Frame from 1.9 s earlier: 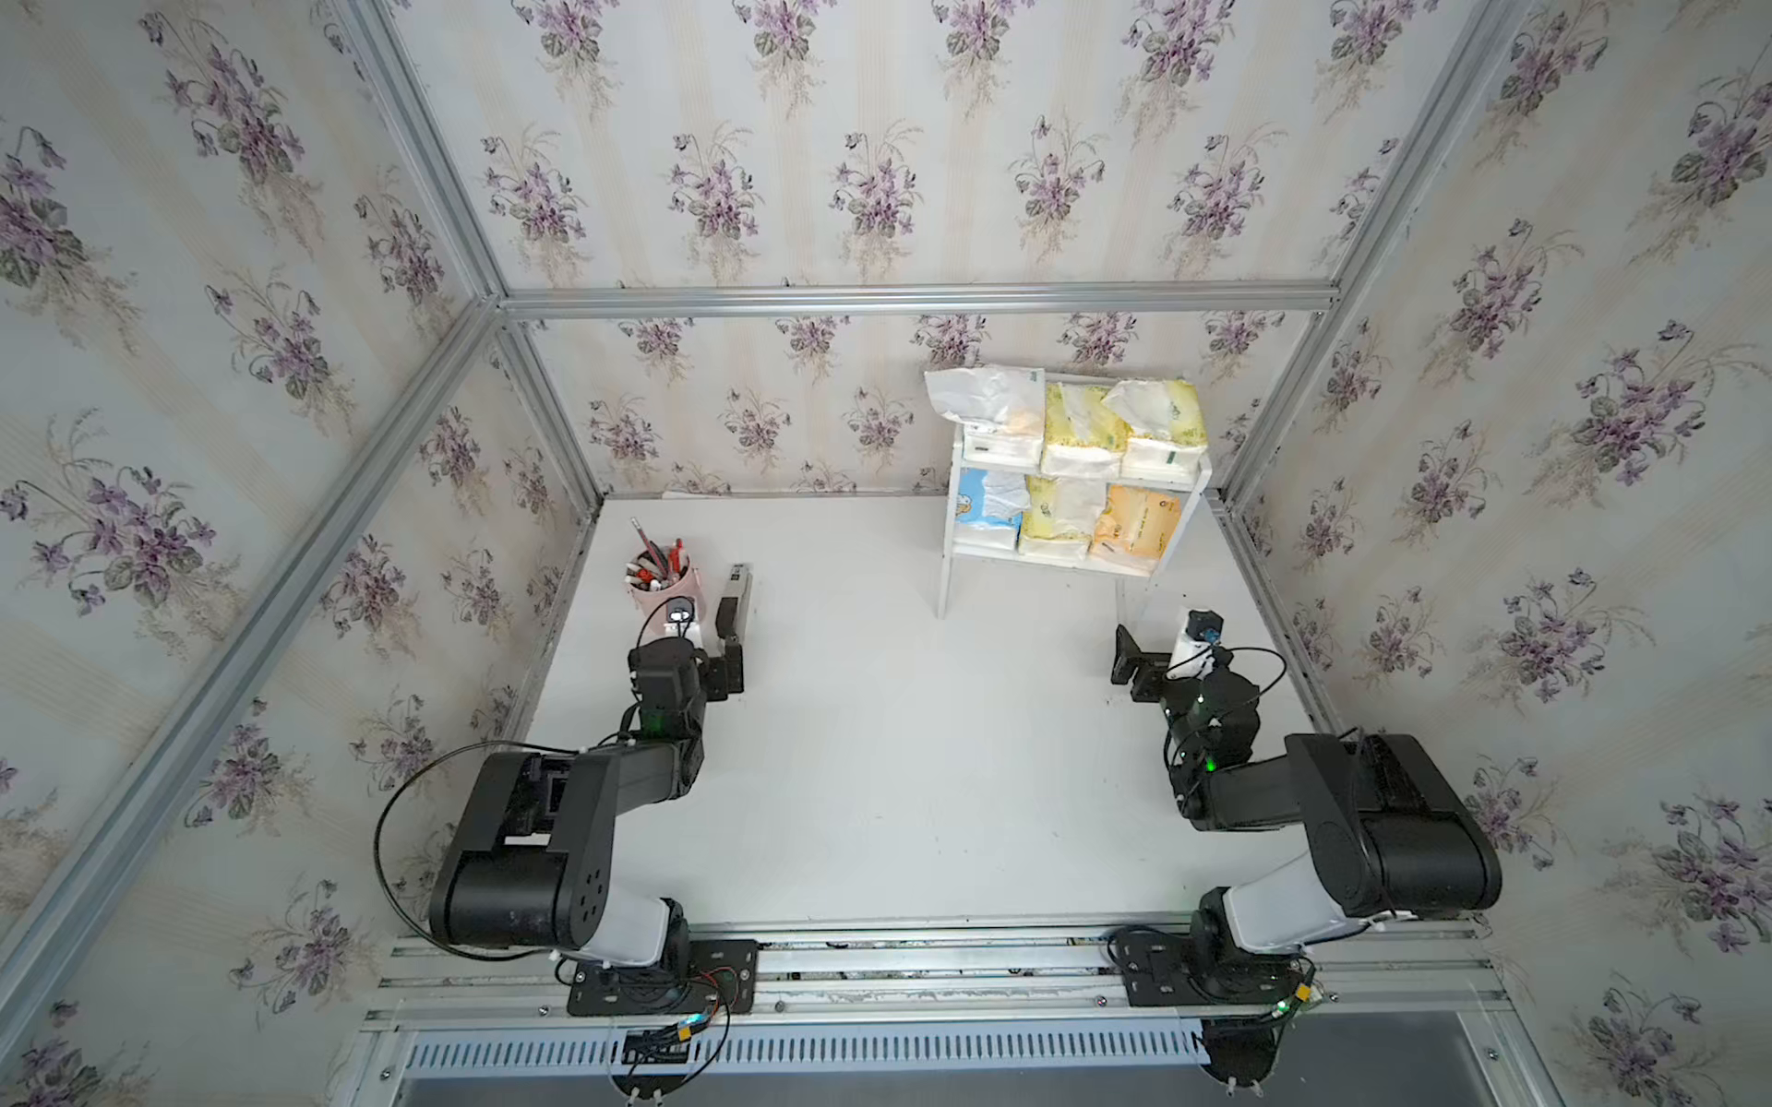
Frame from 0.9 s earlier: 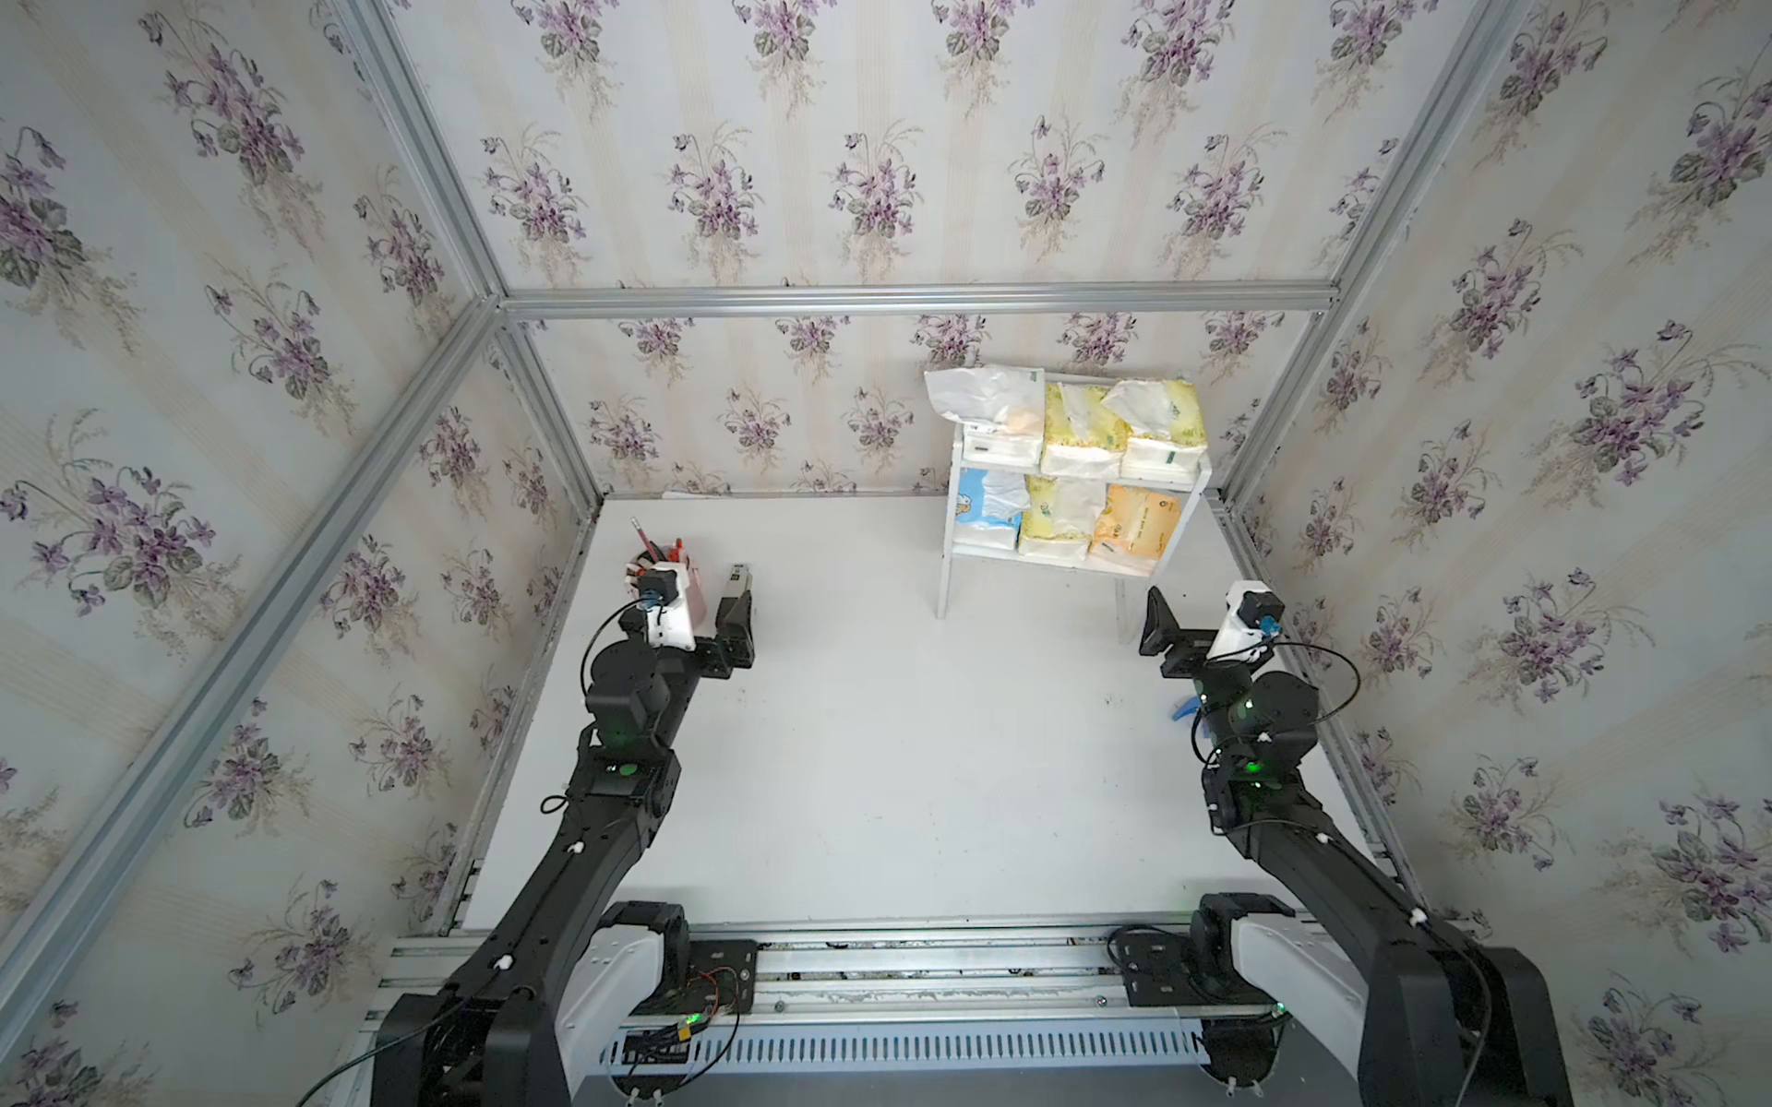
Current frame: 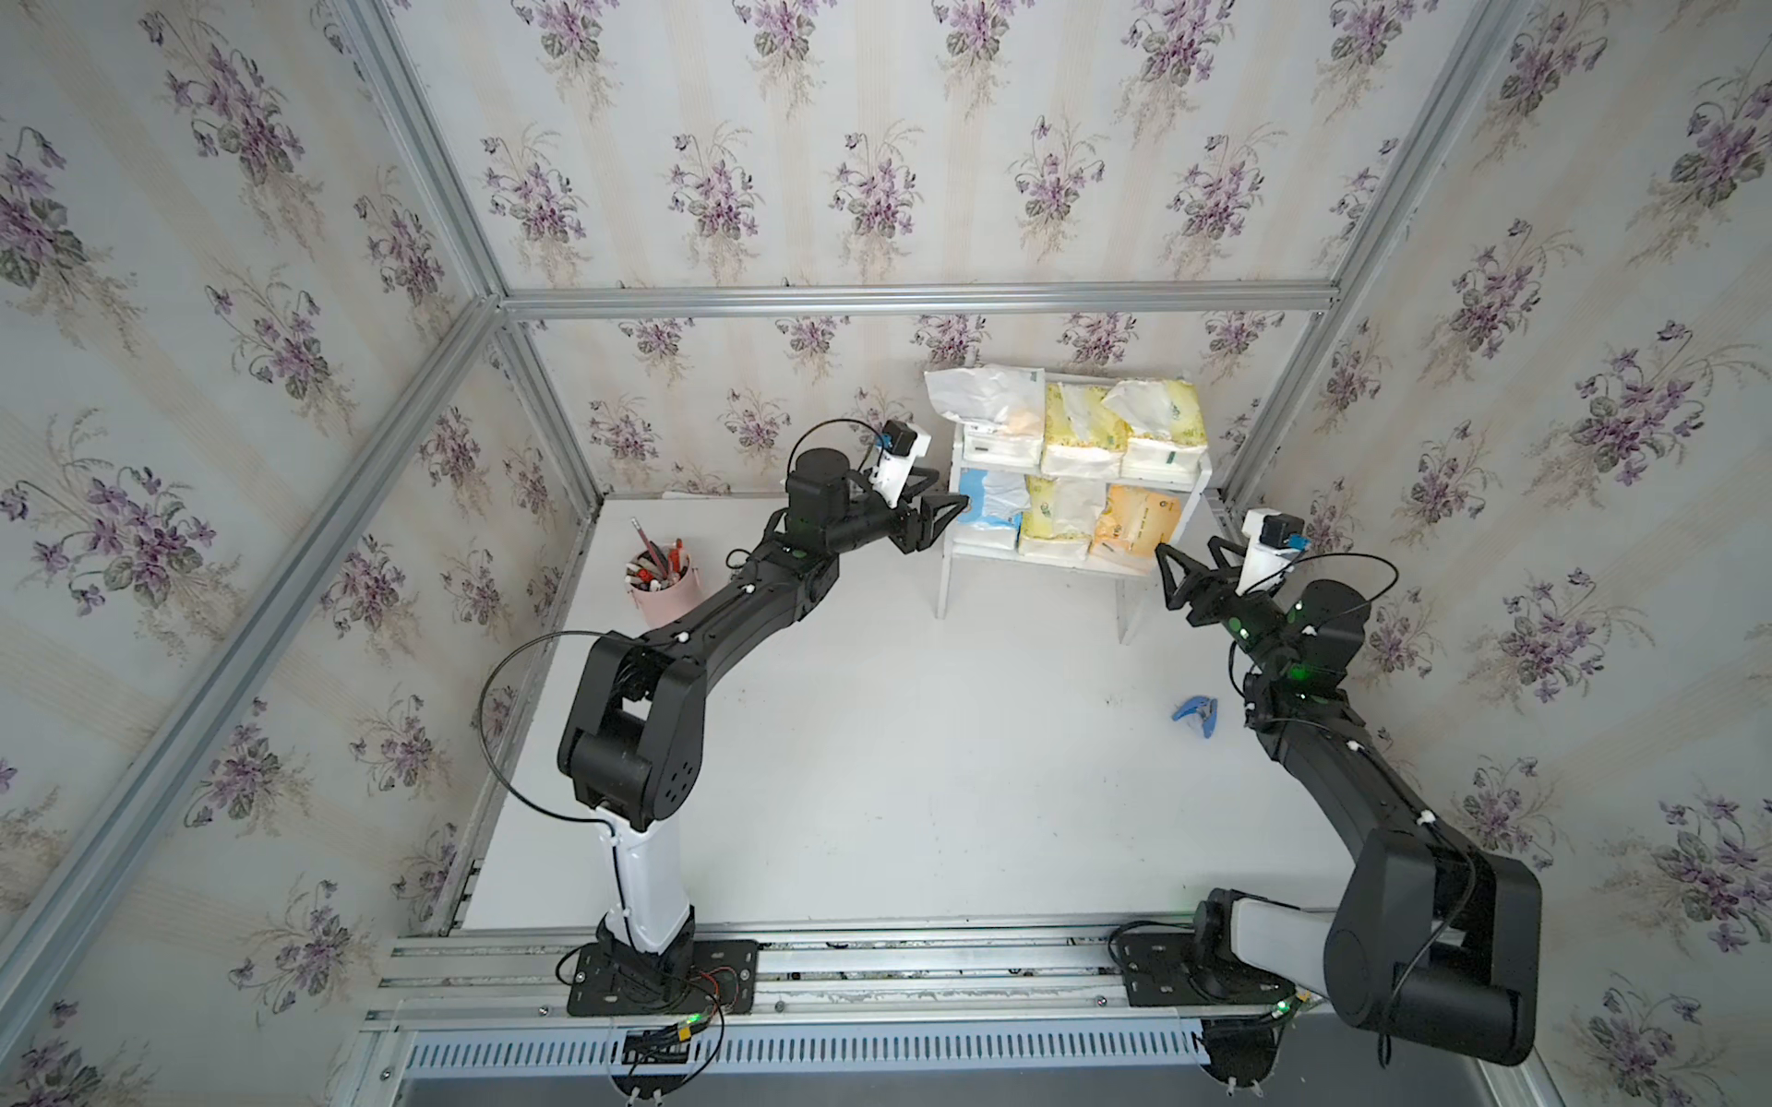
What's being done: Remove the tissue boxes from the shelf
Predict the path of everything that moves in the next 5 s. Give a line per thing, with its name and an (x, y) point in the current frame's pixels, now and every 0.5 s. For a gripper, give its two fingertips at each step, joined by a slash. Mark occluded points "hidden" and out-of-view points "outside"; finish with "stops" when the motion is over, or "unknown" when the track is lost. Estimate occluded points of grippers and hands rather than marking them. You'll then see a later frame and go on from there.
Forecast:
white two-tier shelf: (1072, 495) (1065, 499) (1033, 505) (976, 514) (954, 518) stops
white tissue pack: (997, 415) (990, 420) (955, 432) (892, 449) (868, 454) stops
bright yellow tissue pack: (1083, 426) (1076, 430) (1040, 438) (977, 451) (954, 454) stops
yellow and white tissue pack: (1160, 429) (1153, 431) (1117, 434) (1052, 437) (1027, 437) stops
blue tissue pack: (988, 509) (983, 514) (955, 526) (900, 544) (876, 551) stops
pale yellow tissue pack: (1060, 518) (1055, 519) (1026, 527) (970, 539) (947, 542) (947, 542) (947, 542) (947, 542) (947, 542) (957, 546) (940, 603)
orange tissue pack: (1132, 526) (1127, 528) (1098, 531) (1043, 534) (1022, 534) stops
robot's left gripper: (940, 474)/(967, 499) (967, 474)/(971, 479) (938, 491)/(943, 496) (853, 522)/(860, 527) (786, 543)/(838, 568) (724, 636)/(792, 634) (740, 685)/(799, 665) (741, 682)/(801, 662) (738, 672)/(799, 653) (734, 671)/(796, 653) (719, 668)/(783, 648)
robot's right gripper: (1161, 546)/(1210, 540) (1168, 514)/(1187, 511) (1141, 520)/(1149, 517) (1061, 523)/(1068, 519) (1062, 554)/(1097, 536) (1021, 620)/(1054, 581) (957, 614)/(969, 567) (937, 586)/(938, 554) (942, 572)/(942, 570) (954, 558)/(955, 555) (956, 634)/(957, 631)

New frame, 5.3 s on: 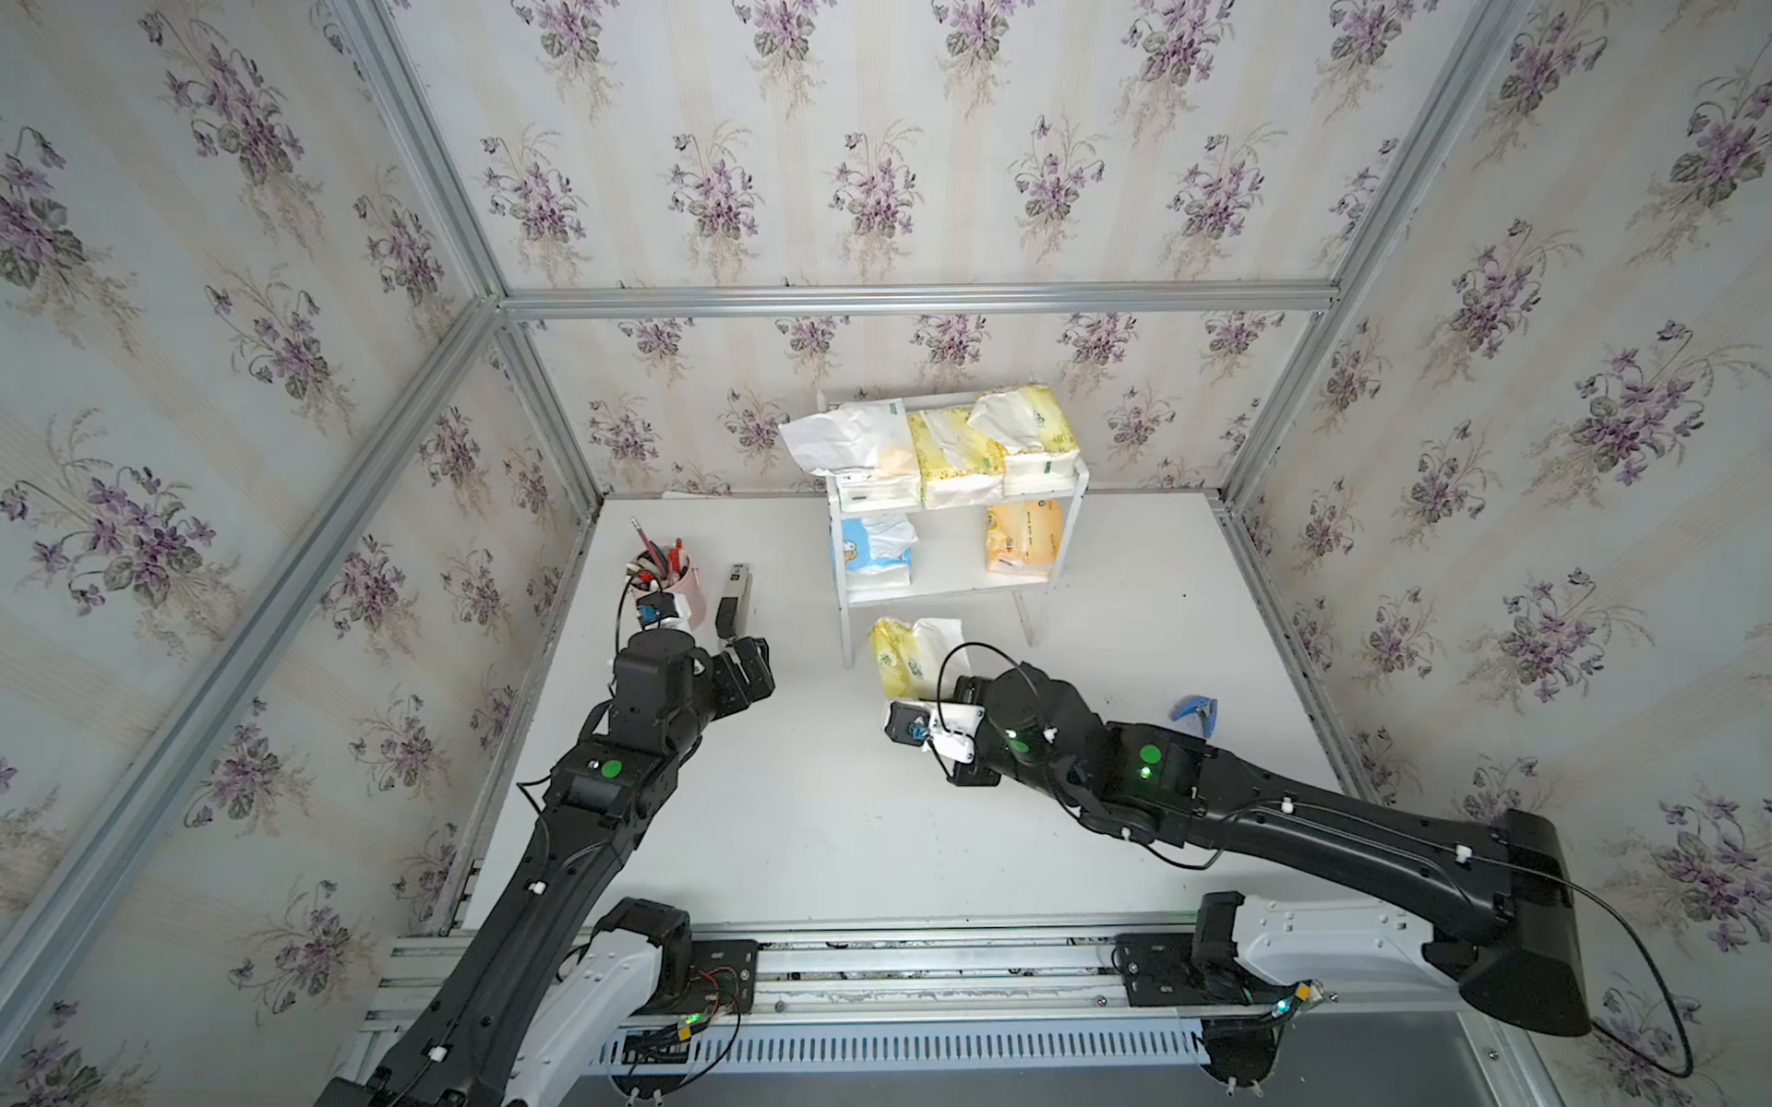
pale yellow tissue pack: (916, 659) (856, 720) (834, 730) stops
robot's left gripper: (697, 669)/(764, 644) (660, 685)/(730, 652) (645, 695)/(716, 659) (644, 695)/(716, 660) (707, 659)/(774, 643) (778, 651)/(838, 650) (772, 661)/(835, 654) (760, 666)/(825, 657) stops
robot's right gripper: (921, 704)/(922, 701) (834, 746)/(835, 743) (819, 767)/(819, 764) (811, 785)/(817, 746) (866, 723)/(886, 674) (952, 674)/(985, 633) (919, 623)/(937, 588) (882, 596)/(896, 563) (884, 584)/(897, 551) (886, 585)/(896, 550) (903, 571)/(903, 569)

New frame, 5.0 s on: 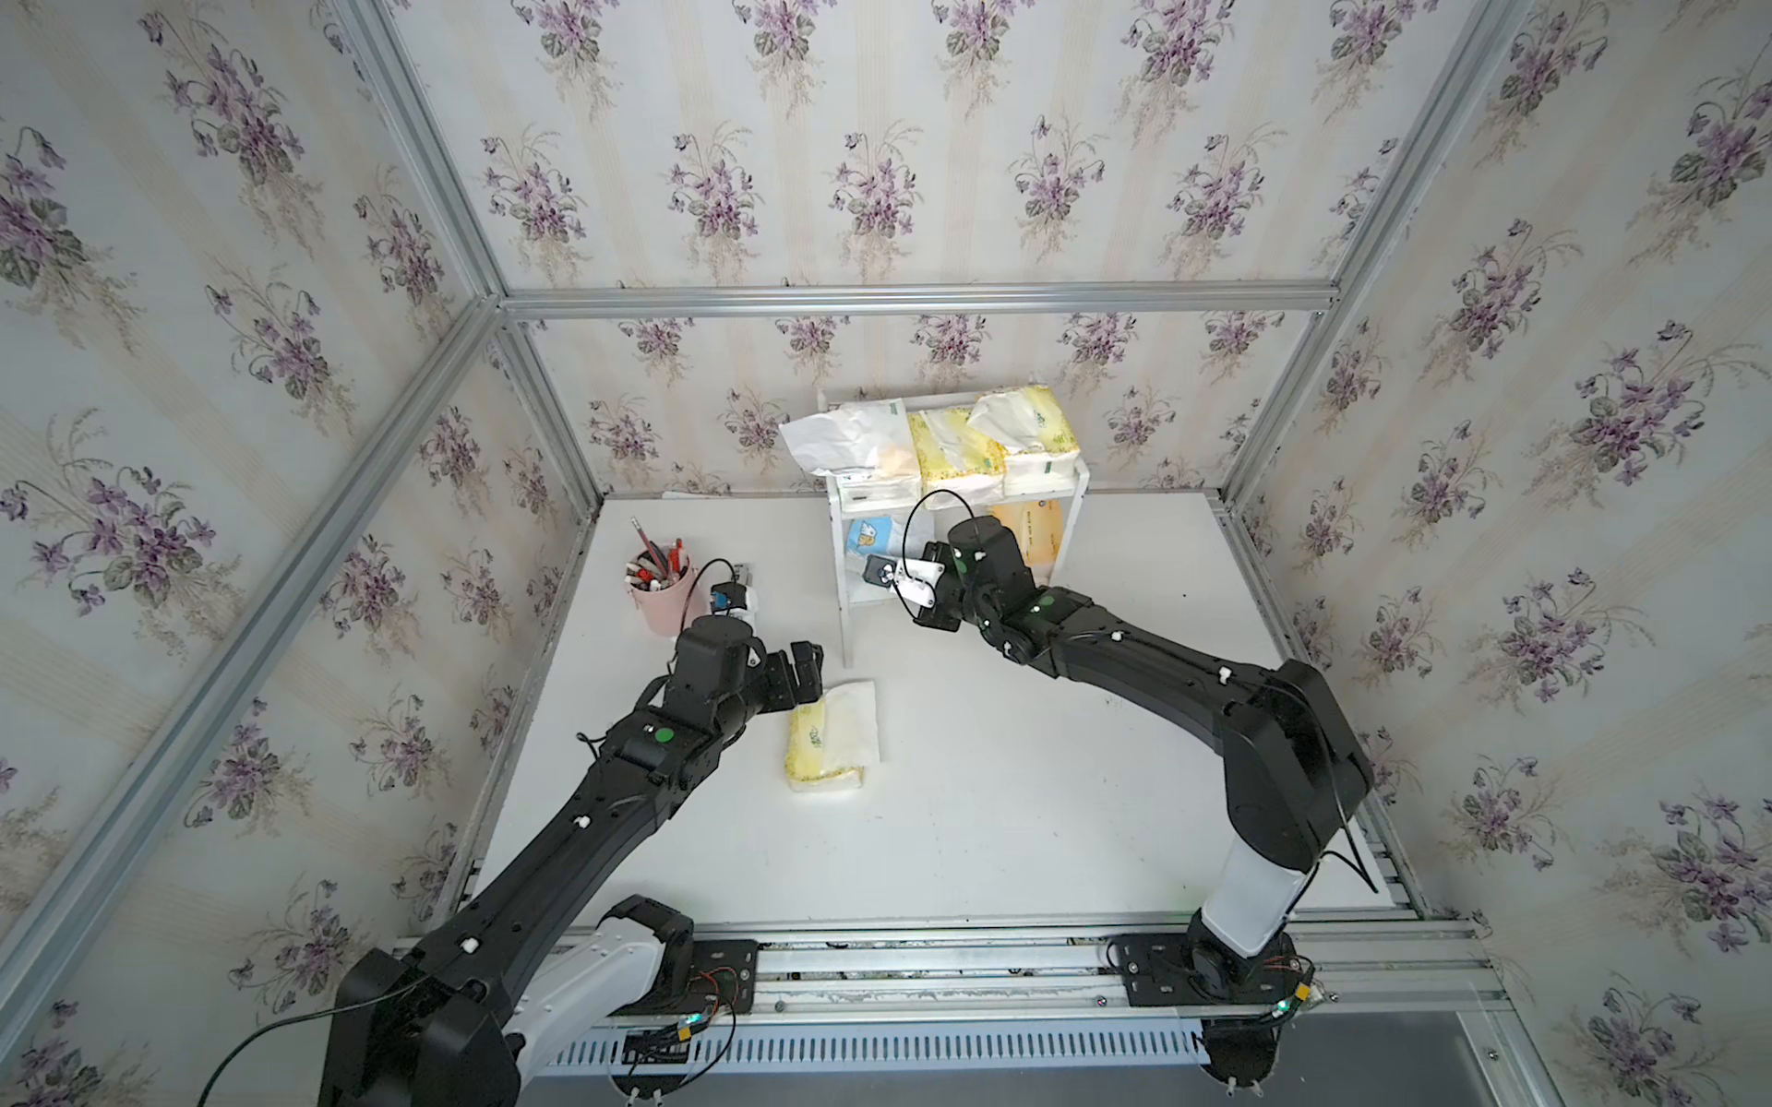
blue tissue pack: (883, 545) (930, 578) (939, 642) (944, 637) (936, 629) (926, 630) (934, 623) (953, 622) (961, 648) (947, 699) (930, 726)
robot's left gripper: (752, 662)/(819, 651) (780, 648)/(834, 635) (877, 656)/(908, 635) (896, 666)/(927, 644) (913, 651)/(922, 644) (893, 666)/(904, 665) (902, 636)/(913, 646) (920, 637)/(930, 650) (901, 624)/(933, 659) (765, 620)/(836, 638) (729, 635)/(806, 640)
robot's right gripper: (903, 571)/(903, 569) (947, 624)/(948, 620) (963, 685)/(964, 681) (966, 682)/(968, 678) (962, 682)/(964, 677) (1019, 654)/(1050, 612) (1001, 648)/(1009, 631) (974, 641)/(976, 631) (982, 649)/(984, 646) (969, 718)/(973, 717) (955, 733)/(960, 735)

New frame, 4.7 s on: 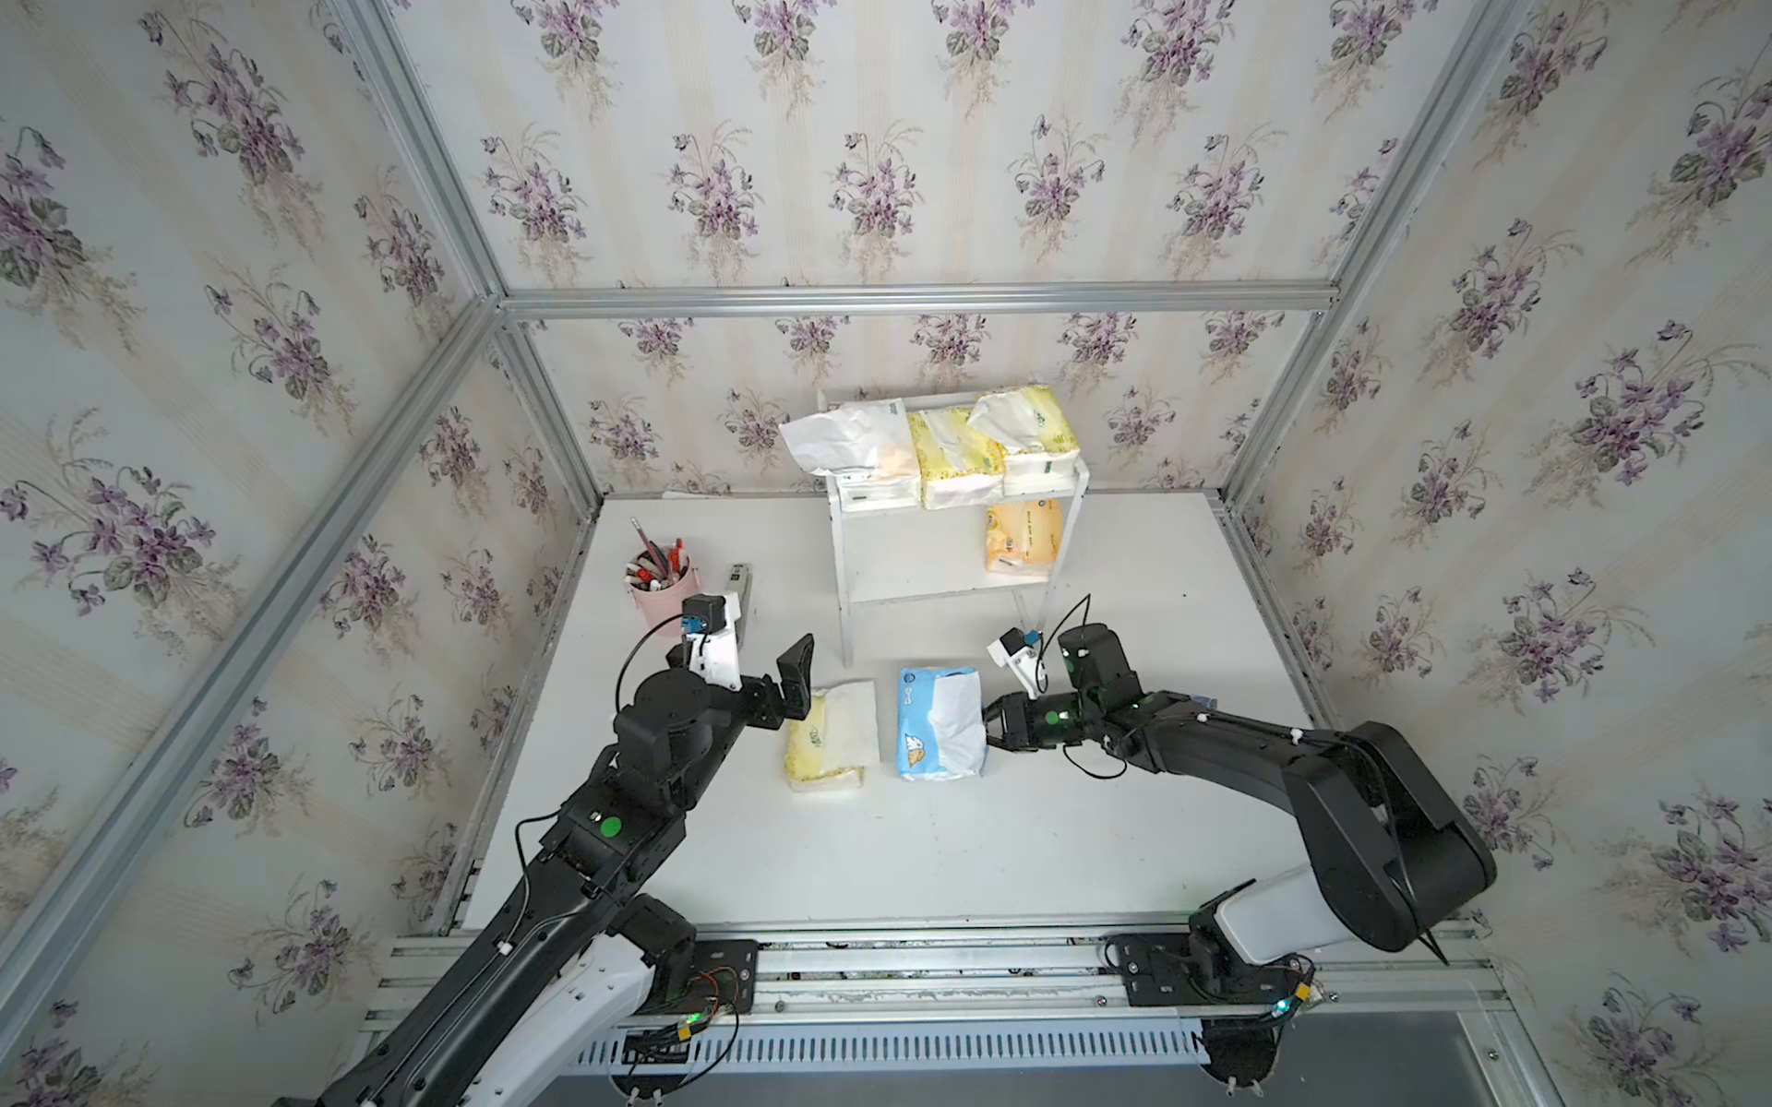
orange tissue pack: (1022, 534) (1022, 534) (1022, 534) (1022, 534) (1022, 534) (1022, 534) (1022, 534) (1022, 532) (1008, 537) (975, 565) (949, 598)
robot's left gripper: (735, 629)/(811, 638) (730, 636)/(807, 642) (729, 639)/(806, 644) (741, 650)/(814, 653) (787, 686)/(847, 671) (791, 694)/(845, 666) (786, 699)/(842, 670) (777, 703)/(836, 674) (777, 701)/(836, 673) (788, 689)/(843, 662) (858, 656)/(898, 626)
robot's right gripper: (963, 730)/(967, 731) (948, 739)/(954, 741) (949, 730)/(968, 732) (979, 728)/(1004, 724) (1018, 656)/(1050, 634) (982, 619)/(1003, 575) (998, 581)/(1005, 541) (1009, 581)/(1011, 550) (1002, 574)/(1003, 570) (977, 598)/(977, 595) (955, 630)/(955, 627)

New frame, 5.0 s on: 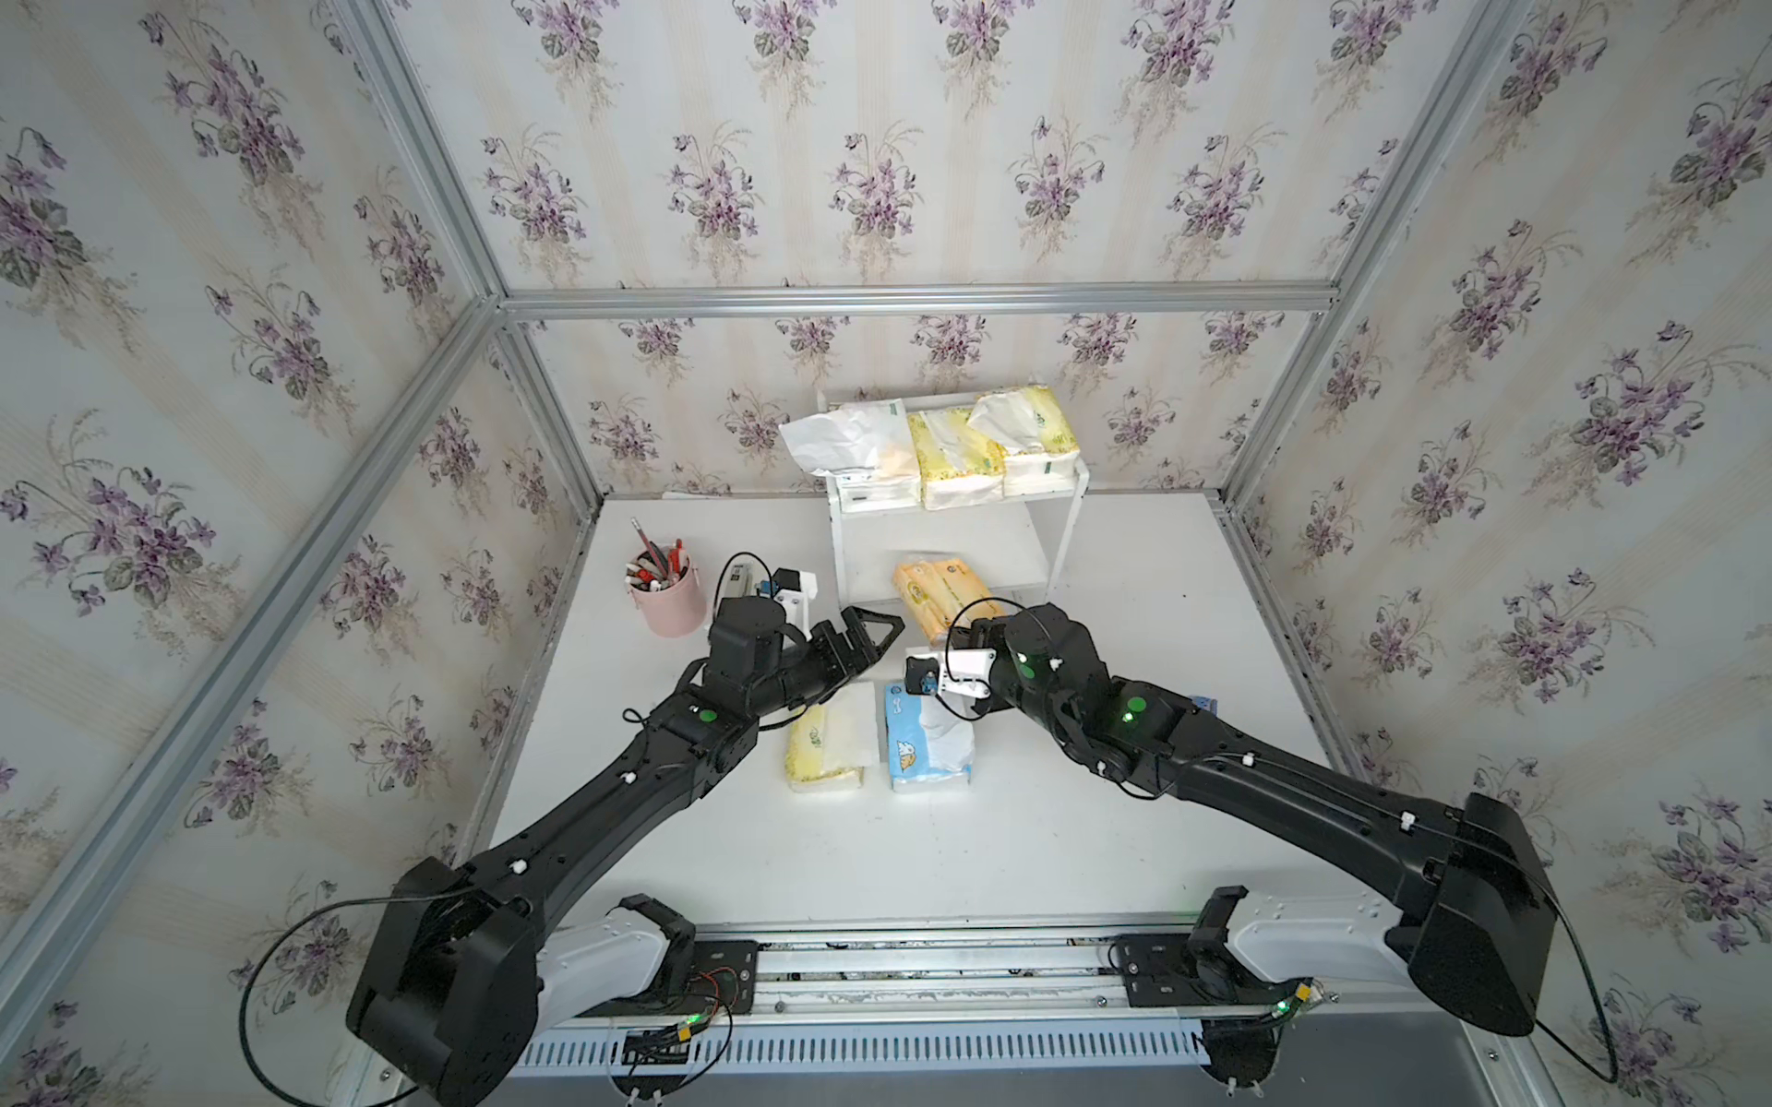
orange tissue pack: (947, 601) (939, 612) (941, 606) (926, 636) (951, 631) (972, 634) (979, 644) (999, 693) (1012, 722) stops
robot's left gripper: (862, 654)/(901, 624) (912, 629)/(939, 602) (924, 621)/(932, 615) (907, 650)/(915, 649) (932, 640)/(939, 645) (957, 642)/(964, 648) (907, 621)/(948, 648) (760, 613)/(836, 633) (725, 624)/(808, 638) (731, 624)/(813, 639) (739, 632)/(819, 644)
robot's right gripper: (954, 632)/(955, 629) (947, 650)/(948, 648) (944, 654)/(949, 636) (1032, 605)/(1058, 573) (1004, 643)/(1010, 630) (1001, 637)/(1002, 630) (1011, 639)/(1012, 638) (1031, 693)/(1034, 693) (1041, 725)/(1045, 725) (1043, 720)/(1061, 721) (1057, 685)/(1080, 684)

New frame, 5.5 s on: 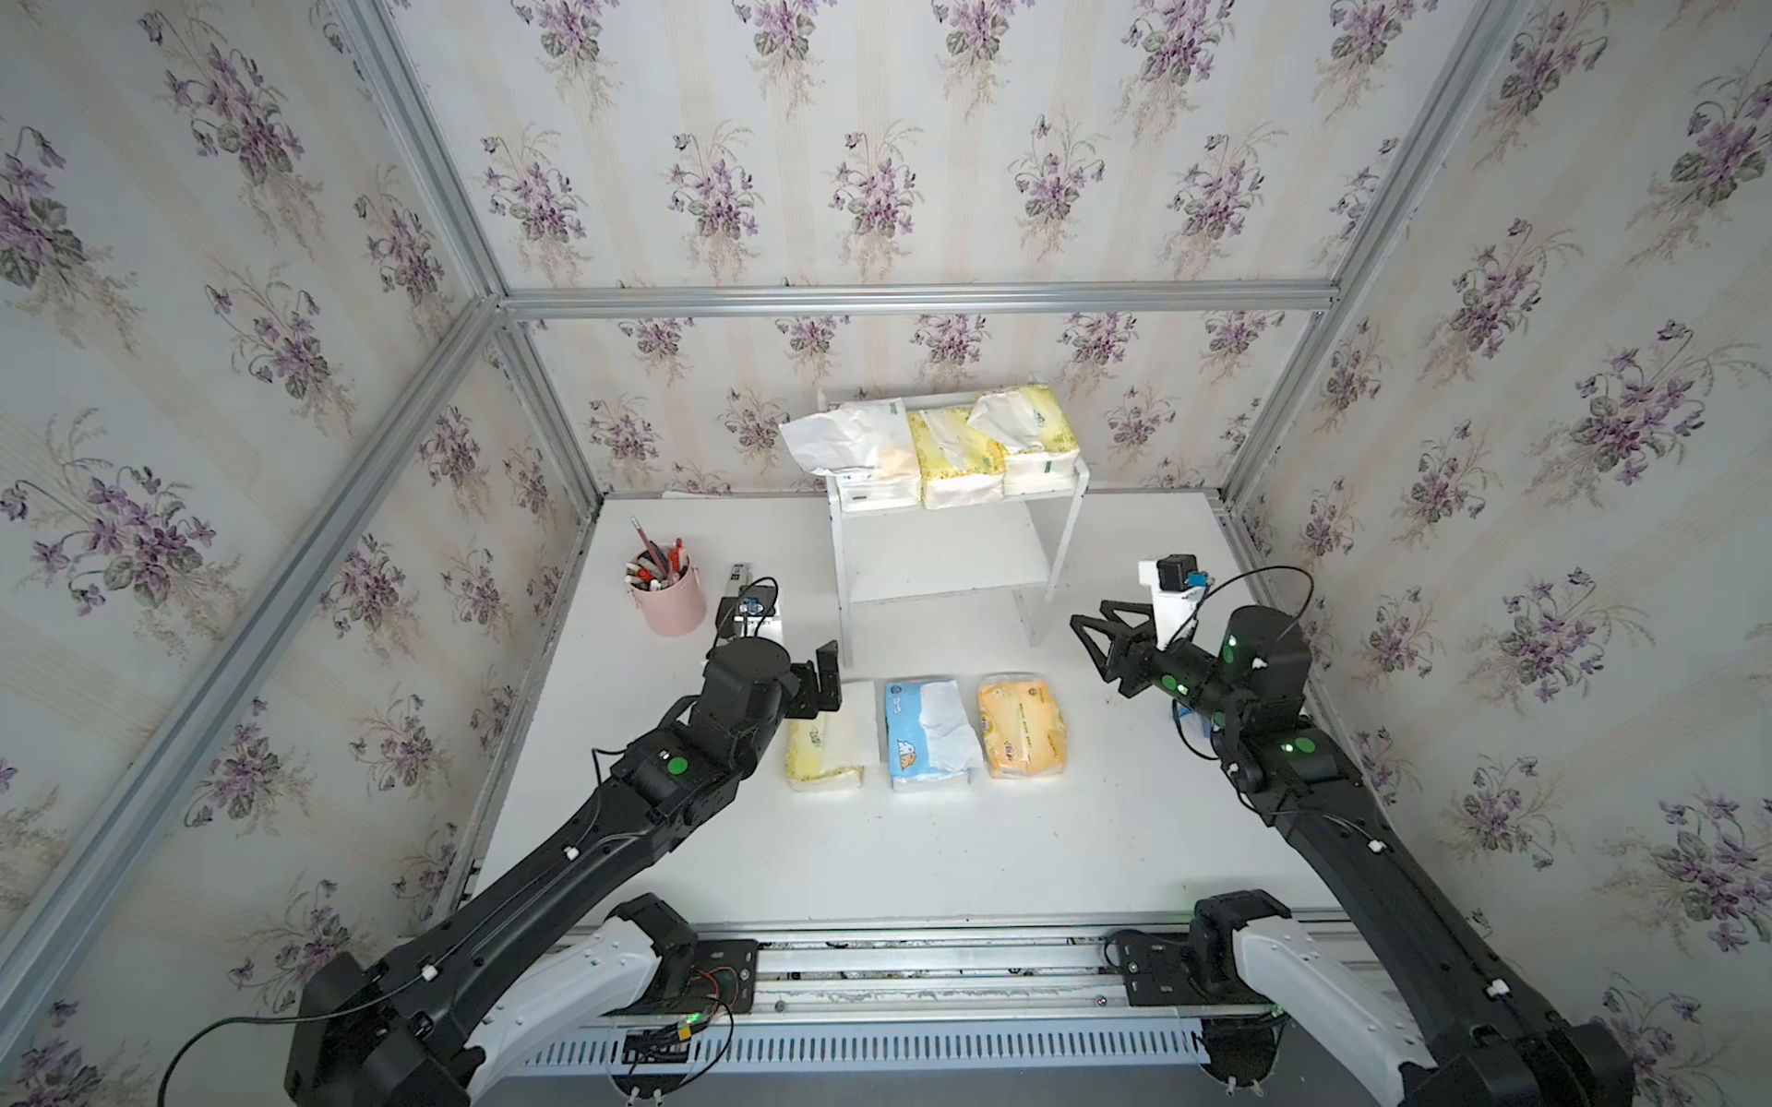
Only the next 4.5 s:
bright yellow tissue pack: (955, 454) (955, 454) (955, 454) (955, 454) (955, 454) (953, 454) (956, 448) (962, 466) (975, 557) (997, 637)
robot's left gripper: (759, 644)/(834, 646) (754, 664)/(824, 658) (742, 687)/(805, 669) (741, 689)/(803, 669) (738, 689)/(800, 668) (739, 690)/(801, 669) (742, 686)/(802, 664) (749, 665)/(807, 644) (792, 651)/(839, 636) (857, 648)/(888, 631)
robot's right gripper: (1073, 619)/(1101, 606) (1041, 579)/(1076, 529) (956, 570)/(986, 493) (941, 536)/(957, 466) (949, 514)/(961, 464) (953, 499)/(958, 476) (959, 489)/(965, 470) (967, 489)/(975, 468) (983, 609)/(993, 589) (997, 679)/(1007, 662)

